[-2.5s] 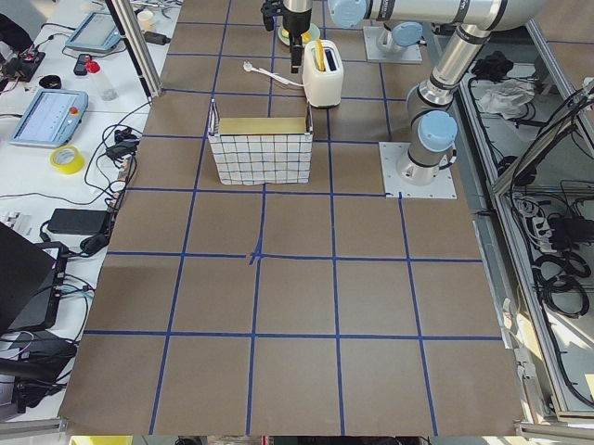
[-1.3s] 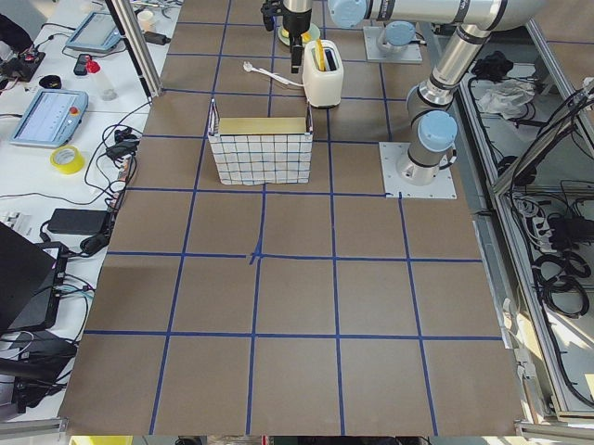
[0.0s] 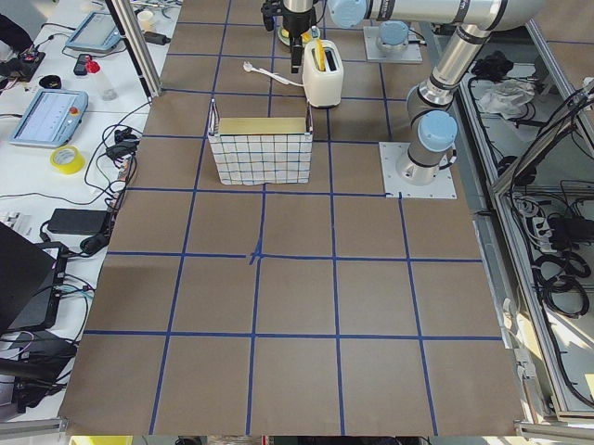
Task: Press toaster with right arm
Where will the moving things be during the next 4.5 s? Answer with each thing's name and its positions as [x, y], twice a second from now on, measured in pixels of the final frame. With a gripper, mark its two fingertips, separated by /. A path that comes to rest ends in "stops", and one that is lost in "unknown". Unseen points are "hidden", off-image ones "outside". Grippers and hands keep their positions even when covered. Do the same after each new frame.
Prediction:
right gripper: [315, 39]/[317, 39] [315, 43]/[318, 43] [316, 46]/[318, 46] [316, 50]/[318, 50] [315, 52]/[318, 52] [315, 42]/[318, 42] outside outside outside outside

